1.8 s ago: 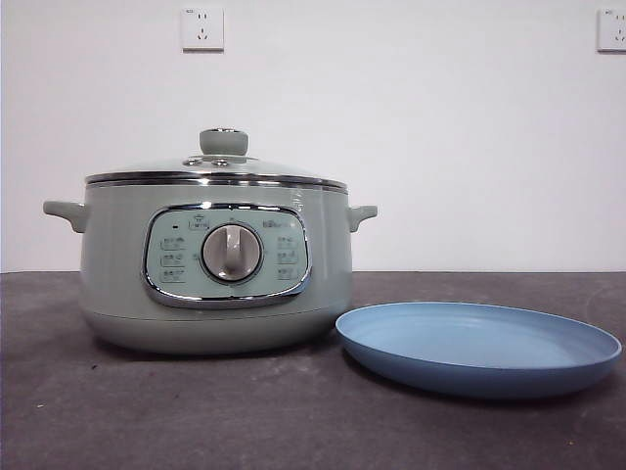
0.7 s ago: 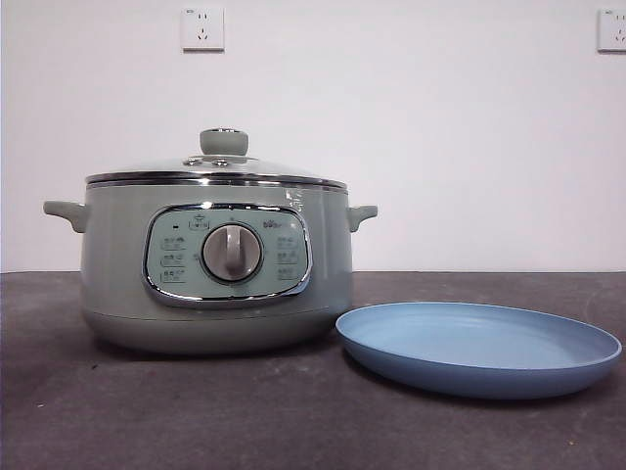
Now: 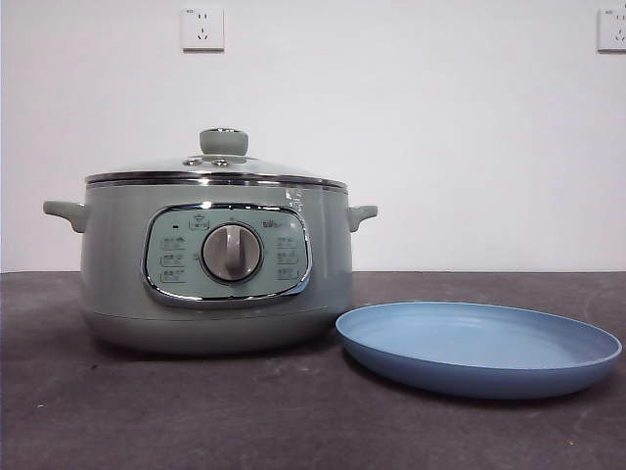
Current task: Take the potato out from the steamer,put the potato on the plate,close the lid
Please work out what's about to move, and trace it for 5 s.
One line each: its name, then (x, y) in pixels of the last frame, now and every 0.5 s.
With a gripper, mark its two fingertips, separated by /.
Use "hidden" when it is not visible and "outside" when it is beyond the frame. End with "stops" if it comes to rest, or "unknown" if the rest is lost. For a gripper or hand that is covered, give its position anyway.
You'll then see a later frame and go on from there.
glass steamer lid: (216, 165) (216, 165) (216, 165) (216, 165) (216, 165) (201, 126) (120, 31) hidden hidden hidden hidden
left gripper: outside outside (158, 65)/(218, 23) (198, 154)/(259, 139) (204, 154)/(250, 149) (188, 105)/(232, 102) outside outside outside outside outside
right gripper: outside outside outside outside outside outside (377, 0)/(437, 64) (270, 32)/(347, 94) (187, 122)/(273, 164) (183, 213)/(268, 228) (194, 233)/(261, 241)

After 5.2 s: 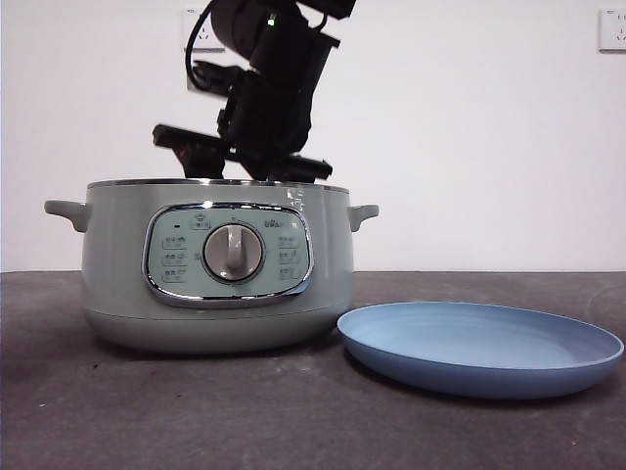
glass steamer lid: hidden hidden hidden hidden hidden (100, 11) (161, 68) (201, 145) (214, 162) stops
orange-brown potato: hidden (355, 15) (455, 144) (469, 274) (464, 325) stops
left gripper: outside outside outside outside outside outside (131, 34)/(194, 33) (188, 123)/(232, 121) (204, 147)/(246, 146) (207, 152)/(249, 151) (178, 104)/(237, 89)
right gripper: (202, 232)/(252, 238) (300, 43)/(354, 44) (414, 129)/(486, 121) (426, 256)/(496, 251) (421, 308)/(491, 305) (423, 290)/(511, 296) (436, 184)/(531, 208) (477, 69)/(571, 110) (488, 63)/(582, 104) (488, 64)/(583, 105) (486, 64)/(580, 112)

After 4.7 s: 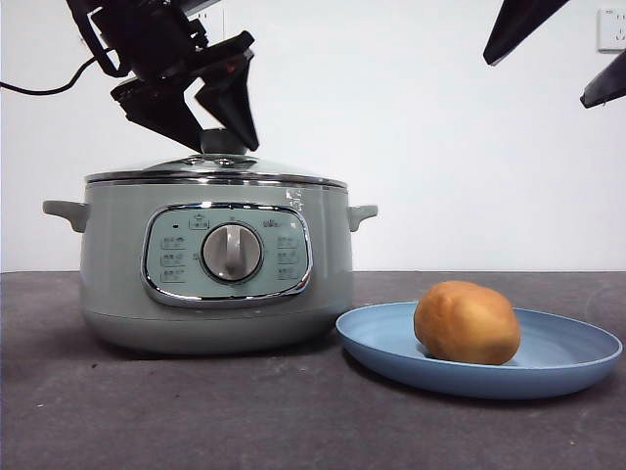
left gripper: (203, 154)/(255, 150) (156, 60)/(221, 35) outside outside outside outside outside outside outside outside outside
right gripper: (488, 64)/(583, 105) (485, 64)/(577, 118) (515, 84)/(560, 118) (536, 99)/(550, 112) stops

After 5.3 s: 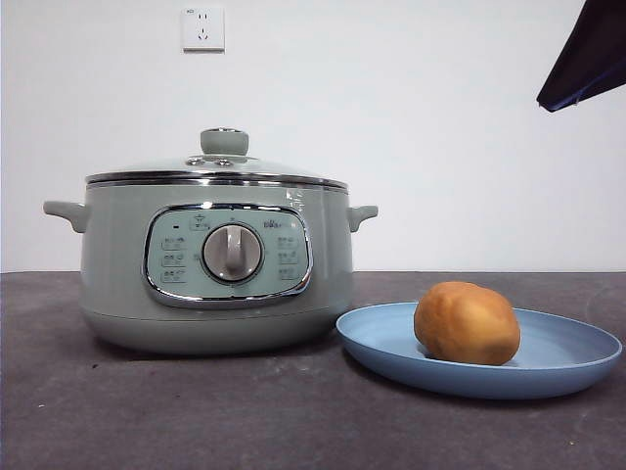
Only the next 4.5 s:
right gripper: (539, 102)/(549, 110) (577, 1)/(585, 10) outside outside outside outside outside outside outside outside

